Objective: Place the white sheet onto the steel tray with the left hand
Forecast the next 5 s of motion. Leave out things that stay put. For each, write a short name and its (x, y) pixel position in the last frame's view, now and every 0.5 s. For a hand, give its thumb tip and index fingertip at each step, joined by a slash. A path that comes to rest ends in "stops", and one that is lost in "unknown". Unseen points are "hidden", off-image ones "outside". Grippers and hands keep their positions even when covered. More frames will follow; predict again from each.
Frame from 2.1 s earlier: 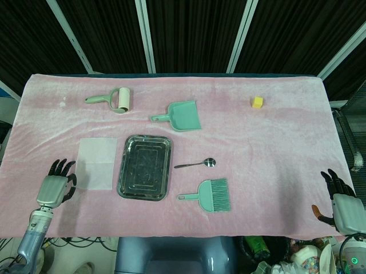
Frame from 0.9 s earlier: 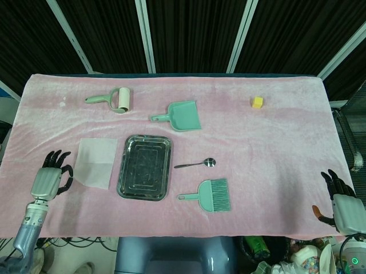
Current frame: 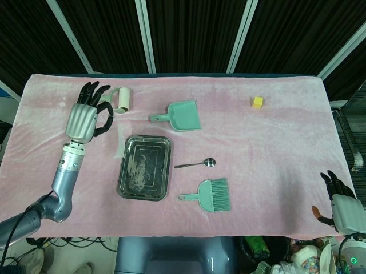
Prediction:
white sheet: (120, 136) (133, 136) (144, 136) (140, 147) (144, 157) (147, 168) (149, 168) (150, 166) stops
left robot hand: (112, 117)/(112, 115) (124, 118)/(125, 115) (130, 125)/(131, 123) (113, 156)/(113, 154) (117, 173)/(118, 171) (120, 187)/(122, 185) (126, 189)/(127, 187) (127, 188)/(128, 185) stops

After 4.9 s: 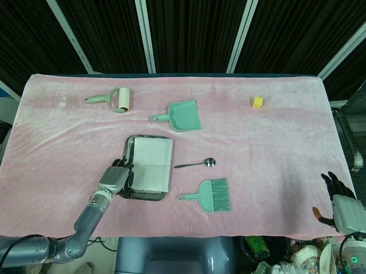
left robot hand: (130, 189)/(130, 186) (129, 188)/(129, 186) (128, 188)/(128, 185) (127, 188)/(129, 181) (125, 187)/(129, 177) (131, 183)/(136, 172) (142, 173)/(150, 160) (146, 169)/(157, 151) (146, 170)/(157, 151) (145, 173)/(157, 155) (142, 174)/(154, 156)

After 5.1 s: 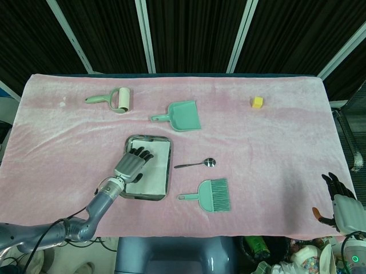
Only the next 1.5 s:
left robot hand: (142, 174)/(153, 156) (140, 171)/(152, 153) (124, 166)/(135, 146) (104, 164)/(113, 142)

